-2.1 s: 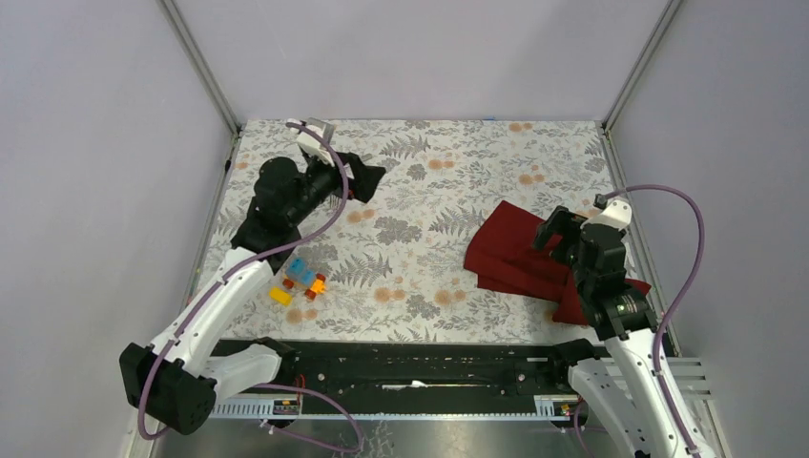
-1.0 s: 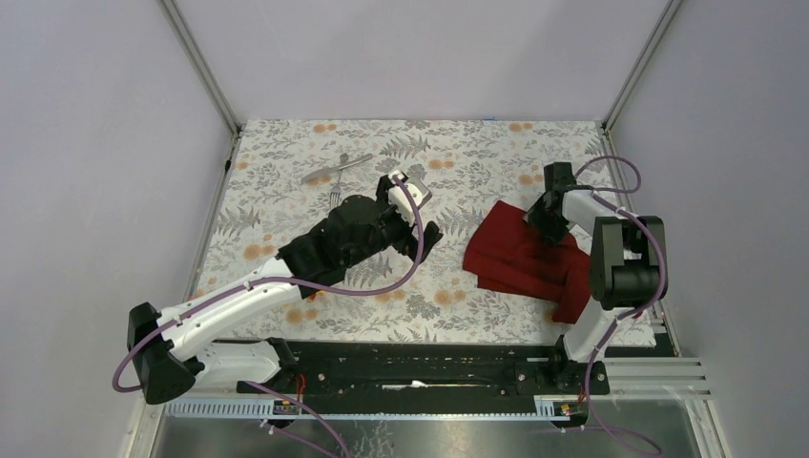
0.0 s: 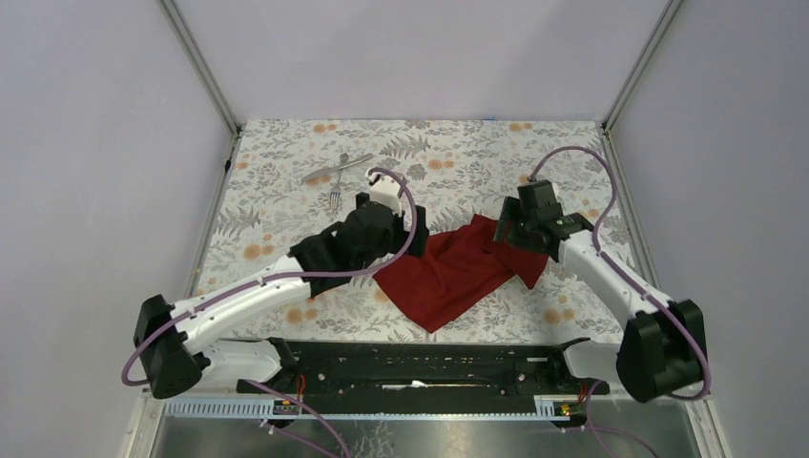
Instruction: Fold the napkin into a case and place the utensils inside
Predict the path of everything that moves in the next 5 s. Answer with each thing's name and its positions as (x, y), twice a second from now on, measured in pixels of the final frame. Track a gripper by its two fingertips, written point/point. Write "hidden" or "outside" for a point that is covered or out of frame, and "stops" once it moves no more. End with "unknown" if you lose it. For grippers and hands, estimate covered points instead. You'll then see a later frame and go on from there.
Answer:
dark red cloth napkin: (458, 268) (458, 268) (458, 267) (458, 260) (458, 253) (476, 217) (458, 232) stops
robot's left gripper: (390, 222)/(427, 231) (375, 273)/(409, 275) (374, 276)/(408, 279) (379, 263)/(409, 267) (377, 248)/(377, 248) (372, 214)/(372, 214) (372, 242)/(372, 242) (378, 249)/(378, 249) (377, 256)/(377, 256) (358, 263)/(383, 261) (350, 281)/(380, 278)
robot's right gripper: (496, 236)/(521, 243) (479, 246)/(509, 244) (490, 248)/(490, 248) (505, 220)/(505, 220) (554, 176)/(554, 176) (555, 55)/(584, 58) (495, 248)/(528, 254) (513, 283)/(535, 292) (513, 280)/(536, 290) (524, 279)/(524, 279) (529, 268)/(529, 268)

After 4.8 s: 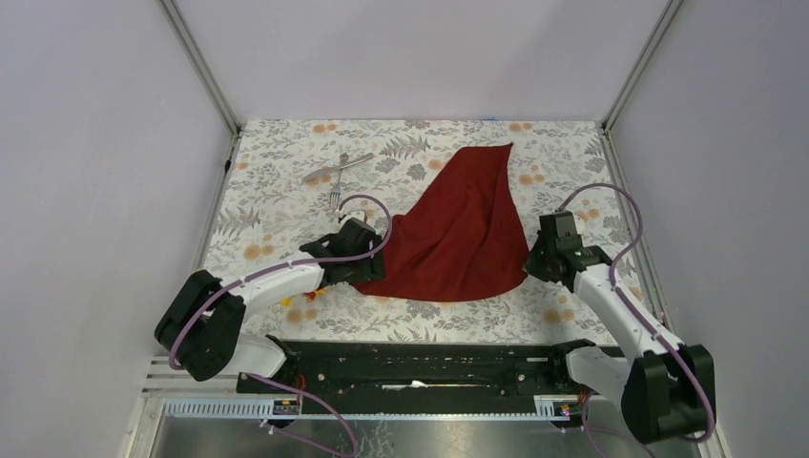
dark red cloth napkin: (455, 235) (460, 235) (470, 230) (483, 244) (475, 252) (475, 250) (475, 248) (476, 243) (477, 228) (477, 215) (477, 215)
robot's left gripper: (355, 274)/(382, 272) (359, 279)/(377, 277) (373, 259)/(373, 259) (324, 157)/(324, 157) (380, 124)/(380, 124) (369, 149)/(399, 143) (391, 206)/(419, 200) (414, 221)/(440, 213) (419, 199)/(441, 187) (411, 195)/(435, 180) (400, 179)/(426, 175)
robot's right gripper: (527, 269)/(527, 269) (529, 269)/(529, 269) (552, 237)/(552, 237) (615, 203)/(615, 203) (593, 136)/(593, 136) (568, 156)/(593, 169) (520, 203)/(546, 218) (525, 201)/(552, 216) (526, 169)/(552, 183) (530, 174)/(559, 187) (546, 265)/(568, 289)

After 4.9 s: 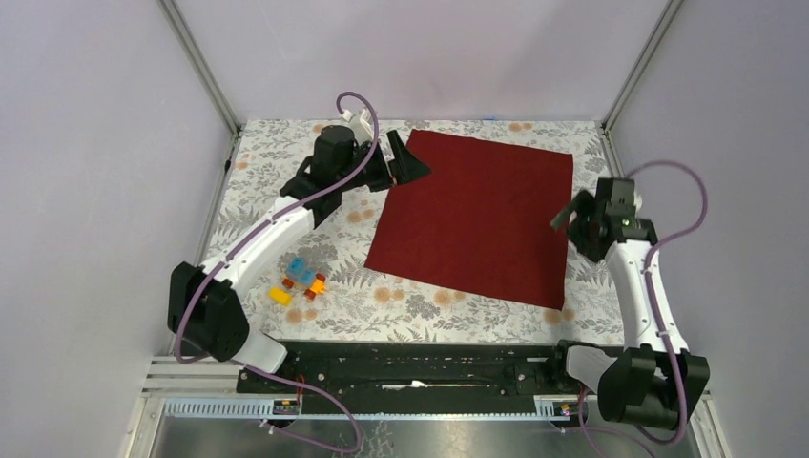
dark red cloth napkin: (477, 215) (477, 215) (477, 215) (477, 215) (477, 215) (477, 215) (477, 215) (477, 215) (476, 214) (480, 234) (477, 248)
robot's left gripper: (404, 177)/(429, 169) (393, 195)/(420, 195) (390, 193)/(417, 193) (382, 189)/(409, 187) (376, 199)/(407, 196) (354, 262)/(380, 251) (357, 267)/(376, 258) (363, 269)/(376, 262) (367, 266)/(367, 266) (345, 190)/(345, 190) (387, 107)/(387, 107)
robot's right gripper: (552, 228)/(577, 250) (550, 294)/(564, 312) (552, 297)/(564, 311) (555, 300)/(560, 306) (558, 301)/(558, 301) (557, 295)/(557, 295) (556, 293)/(556, 293) (556, 293)/(556, 293) (557, 295)/(557, 295) (606, 254)/(606, 254) (606, 179)/(606, 179)

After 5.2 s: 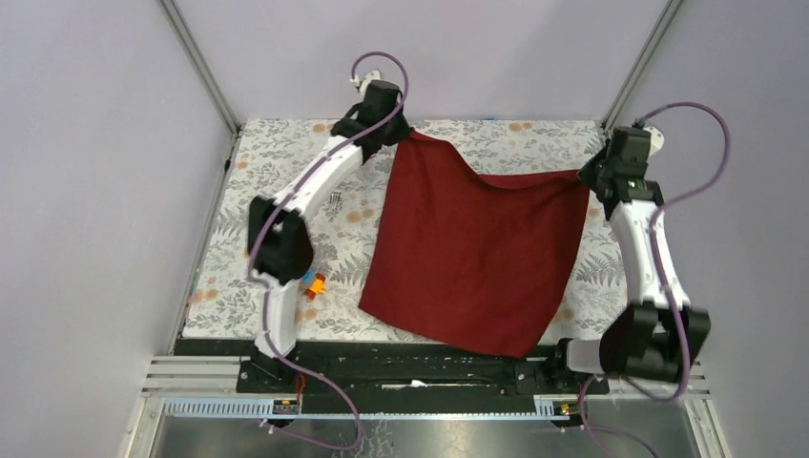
robot's left gripper: (407, 128)/(407, 128) (408, 133)/(408, 133) (385, 226)/(385, 226) (381, 242)/(381, 242) (378, 243)/(378, 243) (377, 245)/(377, 245) (375, 248)/(375, 248) (373, 251)/(373, 251) (371, 254)/(371, 254) (349, 259)/(370, 251) (379, 255)/(403, 247)
robot's right gripper: (586, 172)/(586, 172) (561, 165)/(561, 165) (565, 237)/(565, 237) (562, 273)/(562, 273) (565, 271)/(565, 271) (561, 284)/(561, 284) (562, 286)/(562, 286) (558, 296)/(558, 296) (557, 294)/(557, 294) (560, 272)/(575, 291) (529, 264)/(553, 288)

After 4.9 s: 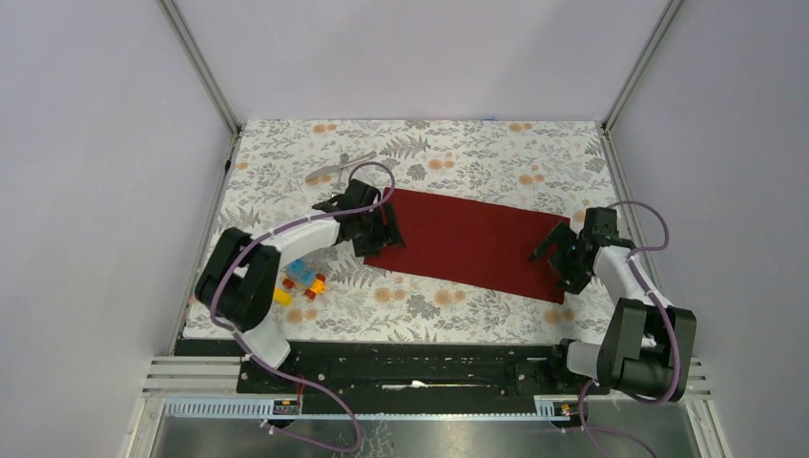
robot's left gripper: (379, 253)/(403, 244) (382, 243)/(410, 232) (405, 199)/(427, 185) (393, 190)/(413, 176) (410, 184)/(430, 170) (396, 181)/(414, 166) (389, 171)/(410, 155) (422, 177)/(447, 174) (417, 191)/(441, 188) (409, 186)/(432, 181) (410, 186)/(433, 181)
robot's right gripper: (529, 259)/(554, 283) (528, 242)/(553, 264) (514, 202)/(531, 222) (544, 201)/(560, 222) (500, 188)/(516, 205) (527, 190)/(535, 211) (568, 195)/(592, 217) (555, 241)/(573, 250) (553, 253)/(567, 259) (553, 259)/(558, 261) (572, 260)/(572, 260)

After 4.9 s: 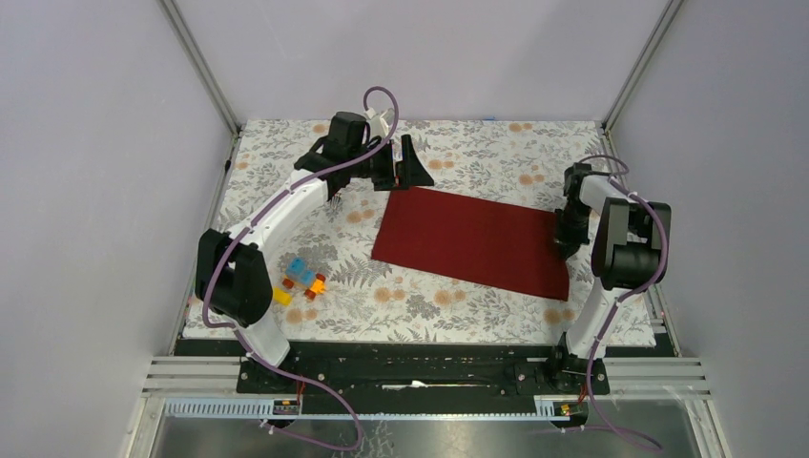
dark red cloth napkin: (471, 243) (505, 244) (477, 240) (464, 239) stops
robot's left gripper: (410, 186)/(433, 181) (412, 186)/(434, 181) (406, 184)/(427, 177) (398, 180)/(418, 172) (390, 176)/(410, 166) (389, 175)/(409, 165) (389, 175)/(408, 164) (389, 174)/(408, 163) (388, 174)/(407, 163) (383, 169)/(403, 160) (375, 191)/(399, 184)
robot's right gripper: (565, 259)/(565, 259) (602, 249)/(602, 249) (495, 229)/(495, 229) (443, 233)/(443, 233) (433, 234)/(433, 234) (429, 231)/(429, 231) (427, 231)/(427, 231) (427, 231)/(427, 231) (426, 231)/(426, 231) (414, 225)/(435, 226) (457, 246)/(477, 258)

